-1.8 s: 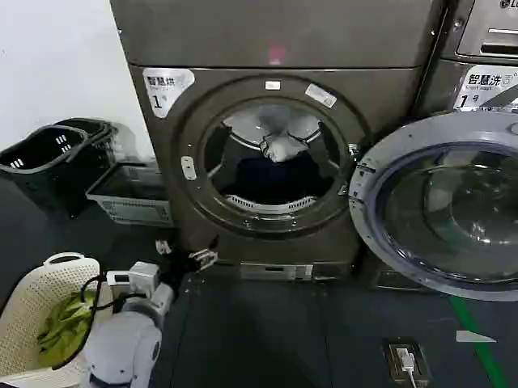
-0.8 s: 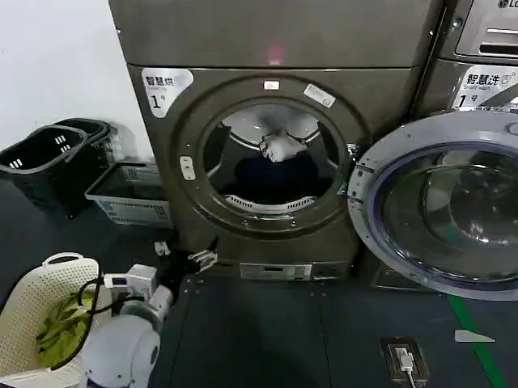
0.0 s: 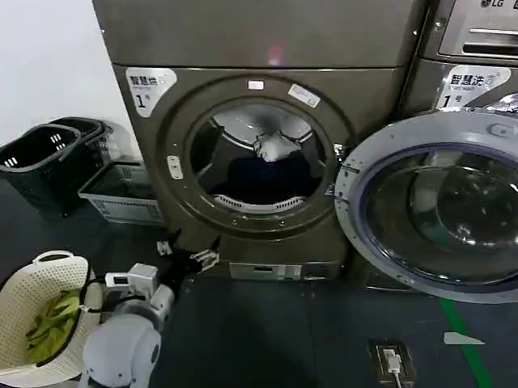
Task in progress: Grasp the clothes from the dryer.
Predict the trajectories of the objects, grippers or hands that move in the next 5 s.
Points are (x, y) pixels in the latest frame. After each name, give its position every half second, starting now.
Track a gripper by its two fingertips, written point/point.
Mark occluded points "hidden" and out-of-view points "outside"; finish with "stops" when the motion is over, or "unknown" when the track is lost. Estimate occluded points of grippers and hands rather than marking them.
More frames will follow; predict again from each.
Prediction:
dark blue garment: (269, 175) (261, 175) (253, 175) (249, 176) (244, 176) (242, 178) (241, 180) (242, 185) (239, 190) (239, 195) (237, 200)

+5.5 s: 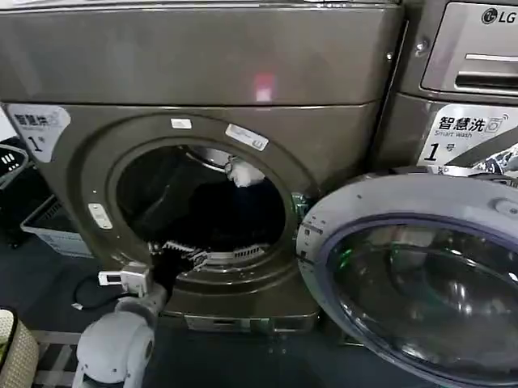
dark blue garment: (234, 206) (233, 214) (231, 221) (229, 230) (227, 238) stops
robot gripper: (172, 230)/(210, 235) (172, 230)/(210, 235) (172, 230)/(210, 235) (172, 230)/(210, 235) (176, 229)/(213, 234) (192, 217)/(225, 223) (208, 210)/(235, 217) (220, 211)/(230, 231) (213, 221)/(224, 242) (212, 231)/(227, 254) (215, 240)/(232, 259)

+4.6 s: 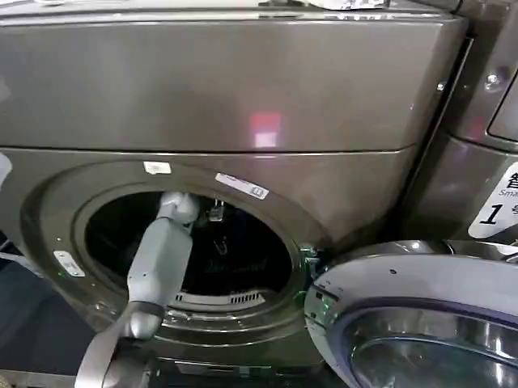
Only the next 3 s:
robot gripper: (213, 233)/(228, 256) (215, 242)/(233, 260) (219, 247)/(232, 260) (222, 252)/(230, 259) (223, 252)/(227, 256) (226, 227)/(230, 230) (222, 205)/(227, 207)

